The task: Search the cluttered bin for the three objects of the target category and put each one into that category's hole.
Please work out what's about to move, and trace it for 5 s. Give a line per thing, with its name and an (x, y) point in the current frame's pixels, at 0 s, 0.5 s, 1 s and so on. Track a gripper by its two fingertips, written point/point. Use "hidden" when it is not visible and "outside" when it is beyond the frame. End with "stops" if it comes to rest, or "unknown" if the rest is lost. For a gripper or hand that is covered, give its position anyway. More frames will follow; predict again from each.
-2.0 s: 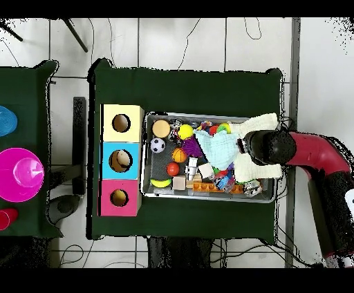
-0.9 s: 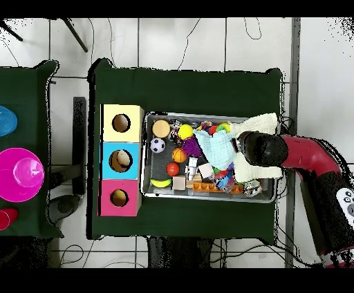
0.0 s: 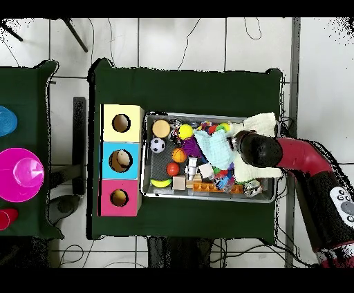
cream cloth: (254, 148) (254, 148) (253, 148) (252, 148) (251, 148) (249, 148) (246, 147) (243, 146) (236, 148) (230, 154) (226, 158)
light blue cloth: (216, 148) (216, 148) (216, 148) (216, 148) (216, 148) (213, 149) (211, 151) (209, 153) (202, 155) (195, 159) (192, 160)
gripper: (231, 137)/(241, 134) (230, 137)/(240, 134) (234, 137)/(234, 137) (233, 137)/(233, 137) (236, 135)/(236, 135) (230, 138)/(230, 138) (224, 141)/(224, 141) (222, 143)/(222, 143) (212, 149)/(212, 149) (206, 156)/(206, 156) (203, 159)/(203, 159)

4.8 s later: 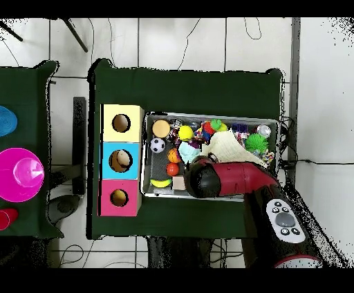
cream cloth: (227, 156) (223, 160) (216, 160) (206, 160) (201, 160) (199, 159) (197, 158) (193, 158) (191, 157) (190, 157) (188, 158)
light blue cloth: (194, 160) (191, 160) (185, 160) (181, 160) (179, 160) (178, 160) (176, 163) (173, 166) (171, 167) (171, 168) (169, 170)
gripper: (204, 159)/(204, 159) (200, 159)/(200, 159) (193, 158)/(193, 158) (189, 156)/(189, 156) (184, 153)/(184, 153) (183, 151)/(183, 151) (181, 150)/(181, 150) (175, 149)/(175, 149) (174, 149)/(174, 149) (173, 148)/(173, 148) (170, 149)/(170, 149)

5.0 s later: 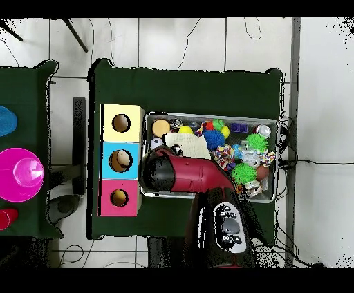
gripper: (170, 149)/(170, 149) (169, 150)/(169, 150) (169, 150)/(169, 150) (169, 150)/(169, 150) (169, 150)/(169, 150) (169, 150)/(169, 150) (163, 152)/(174, 148) (163, 152)/(174, 148) (175, 154)/(186, 151) (194, 151)/(206, 149) (206, 143)/(219, 142)

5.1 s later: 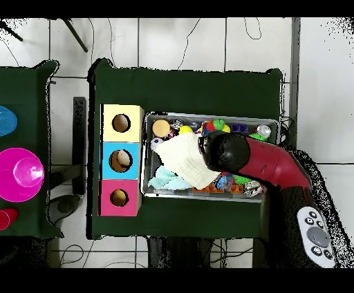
gripper: (210, 142)/(222, 140) (227, 140)/(240, 139) (243, 144)/(255, 143) (247, 147)/(260, 146) (241, 152)/(253, 150) (238, 159)/(249, 157) (238, 162)/(249, 160) (237, 164)/(248, 161) (232, 164)/(242, 161) (227, 164)/(238, 161) (228, 169)/(238, 166)

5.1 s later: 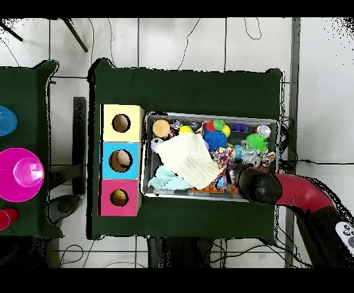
multicoloured rope ball: (222, 157) (222, 157) (222, 157) (222, 157) (226, 149) (227, 143) (226, 141) stops
crumpled clear plastic bottle: (249, 154) (249, 154) (249, 154) (249, 154) (246, 142) (245, 134) (246, 133) stops
gripper: (228, 169)/(238, 166) (231, 169)/(241, 166) (228, 168)/(238, 166) (226, 167)/(235, 164) (227, 155)/(236, 152) (226, 148)/(236, 145) (225, 148)/(234, 145) (232, 146)/(242, 143) (245, 140)/(256, 137) (249, 147)/(260, 143) (243, 157)/(253, 153)

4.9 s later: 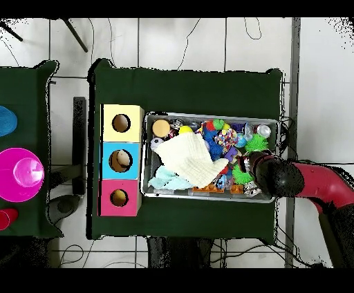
green spiky ball: (244, 174) (244, 174) (244, 174) (244, 174) (243, 172) (241, 168) (240, 164) (236, 160) (234, 167) stops
multicoloured rope ball: (226, 138) (226, 138) (226, 138) (226, 138) (226, 138) (226, 138) (226, 138) (226, 138) (225, 133) (226, 125) (226, 125)
silver can: hidden (252, 160) (252, 160) (252, 160) (252, 160) (252, 160) (252, 159) (250, 153) (243, 180) stops
gripper: (243, 156)/(254, 152) (245, 162)/(256, 158) (251, 172)/(261, 168) (248, 178)/(258, 174) (242, 179)/(252, 175) (239, 174)/(248, 171) (237, 169)/(247, 166) (230, 159)/(239, 156) (229, 144)/(239, 140) (237, 136)/(248, 131) (228, 135)/(239, 131)

